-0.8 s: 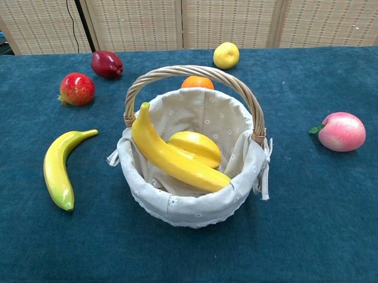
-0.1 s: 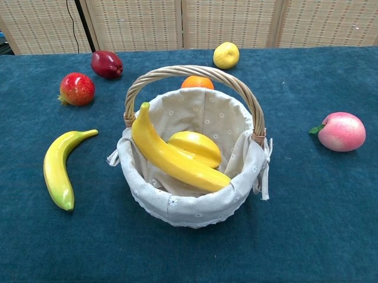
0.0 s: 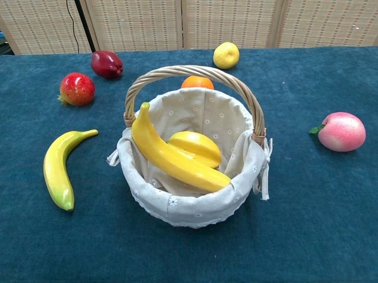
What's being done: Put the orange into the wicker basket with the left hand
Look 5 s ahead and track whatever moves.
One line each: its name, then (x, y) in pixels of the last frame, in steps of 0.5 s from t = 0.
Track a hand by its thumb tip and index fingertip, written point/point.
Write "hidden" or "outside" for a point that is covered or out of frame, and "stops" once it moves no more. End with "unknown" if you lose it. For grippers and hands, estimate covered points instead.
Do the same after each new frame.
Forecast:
orange: (197, 91) (197, 91) (197, 91) (197, 91) (197, 91) (196, 90) (182, 69) (176, 44) (170, 26) (192, 50) (203, 55)
left robot hand: outside outside (52, 74)/(91, 33) (137, 87)/(166, 52) (184, 91)/(214, 64) (192, 90)/(218, 84) (184, 71)/(203, 64) (185, 43)/(198, 34) (186, 19)/(194, 11) (209, 38)/(217, 33) (222, 39)/(233, 35)

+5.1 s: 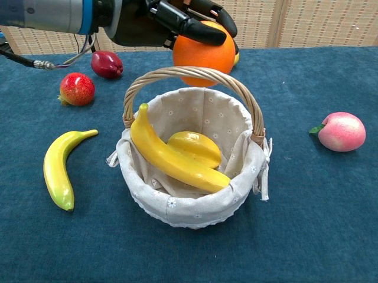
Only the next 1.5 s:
orange: (204, 54) (163, 56) (185, 117) (213, 127)
yellow starfruit: (194, 150) (191, 150) (185, 152) (187, 152)
left robot hand: (224, 38)/(235, 34) (180, 41)/(193, 36) (165, 68)/(191, 35) (122, 67)/(154, 11)

